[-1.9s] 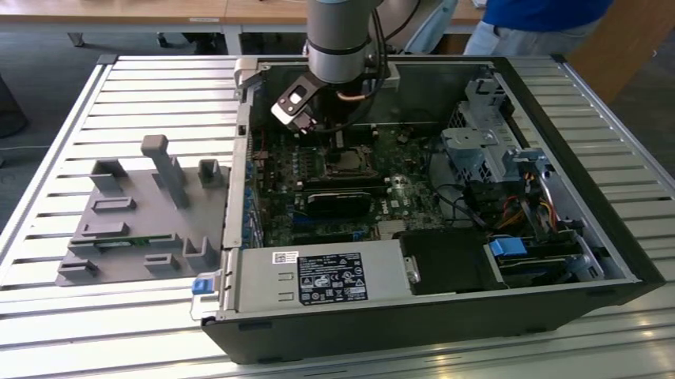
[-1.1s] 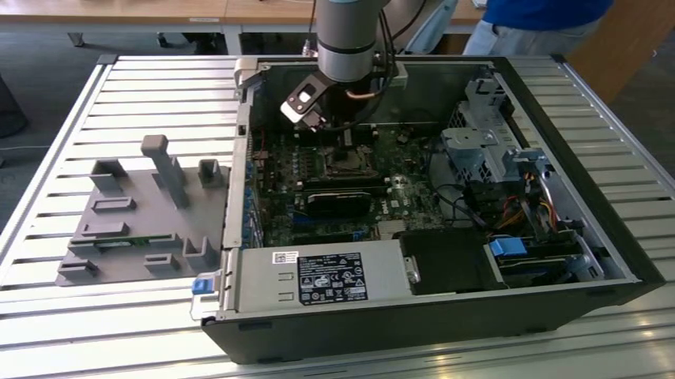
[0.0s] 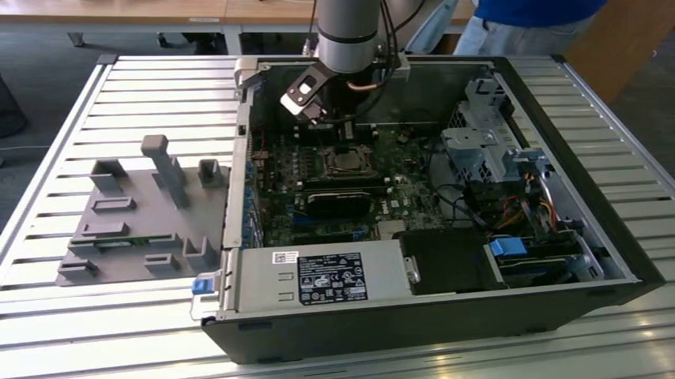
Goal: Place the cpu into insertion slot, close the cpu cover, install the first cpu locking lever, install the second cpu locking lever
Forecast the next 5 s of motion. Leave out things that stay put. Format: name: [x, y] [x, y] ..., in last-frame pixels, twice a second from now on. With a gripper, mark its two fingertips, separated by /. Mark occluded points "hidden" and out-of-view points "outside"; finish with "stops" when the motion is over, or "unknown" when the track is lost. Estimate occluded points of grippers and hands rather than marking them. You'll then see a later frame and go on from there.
gripper: [340, 159]/[340, 159] [343, 159]/[343, 159] [346, 159]/[346, 159] [347, 159]/[347, 159] [347, 159]/[347, 159] [347, 159]/[347, 158] [347, 157]/[347, 157] [348, 153]/[348, 153] [349, 144]/[349, 144] [350, 136]/[350, 136] [350, 135]/[350, 135]

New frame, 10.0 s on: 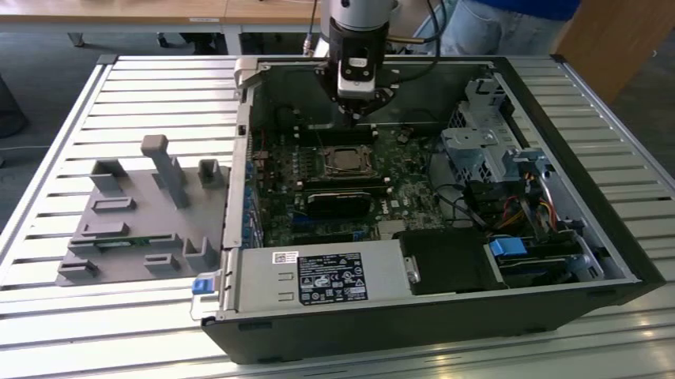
gripper: [349, 134]/[349, 134] [349, 134]/[348, 134] [349, 134]/[348, 134] [348, 134]/[348, 134] [348, 134]/[348, 134] [348, 134]/[347, 134] [348, 134]/[347, 134] [347, 135]/[347, 135] [341, 135]/[341, 135] [331, 136]/[330, 136] [323, 136]/[323, 136]

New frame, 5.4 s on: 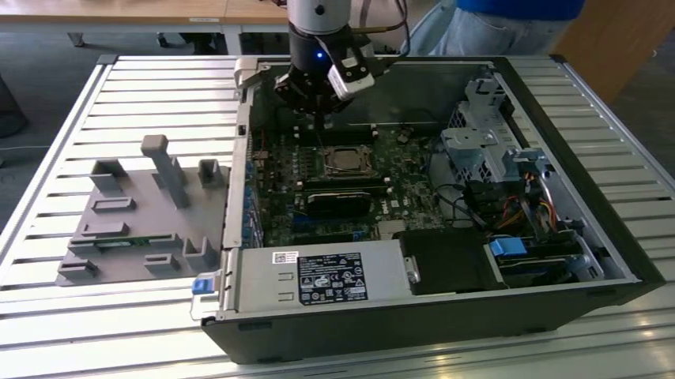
gripper: [318, 137]/[318, 137] [314, 138]/[313, 138] [311, 139]/[310, 139] [309, 139]/[309, 139] [308, 138]/[308, 138] [307, 137]/[306, 137] [305, 136]/[305, 136] [305, 135]/[304, 135] [305, 134]/[304, 134] [309, 134]/[309, 134] [317, 133]/[316, 133]

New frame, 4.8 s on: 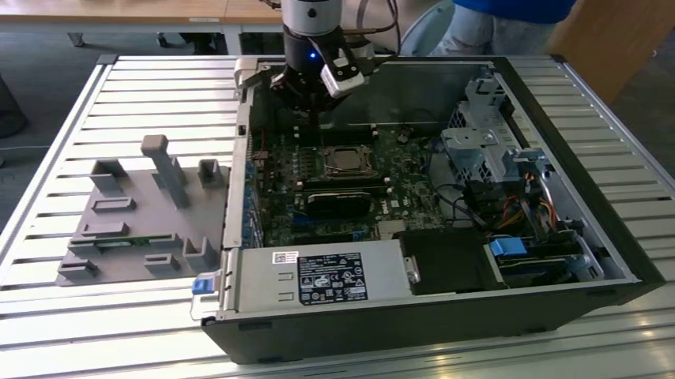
metal cpu locking lever: [321, 135] [327, 135] [332, 137] [335, 138] stops
gripper: [313, 134]/[313, 134] [323, 133]/[322, 133] [334, 133]/[334, 133] [339, 132]/[338, 132] [338, 131]/[338, 131] [338, 134]/[337, 134] [338, 134]/[338, 134] [341, 135]/[341, 135] stops

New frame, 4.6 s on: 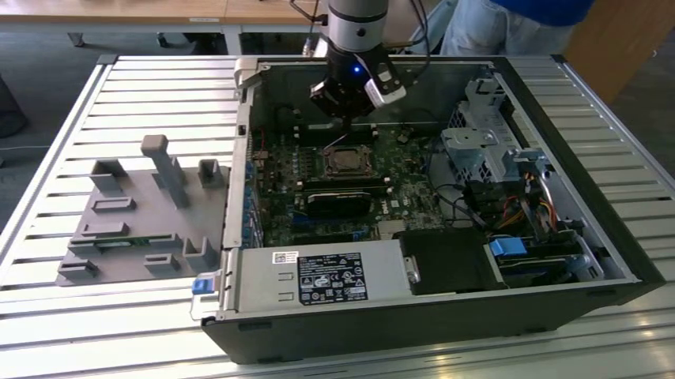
gripper: [344, 137]/[344, 137] [345, 137]/[345, 137] [347, 138]/[346, 138] [348, 141]/[348, 141] [350, 143]/[350, 143] [351, 144]/[350, 144] [351, 145]/[351, 145] [351, 146]/[351, 146] stops

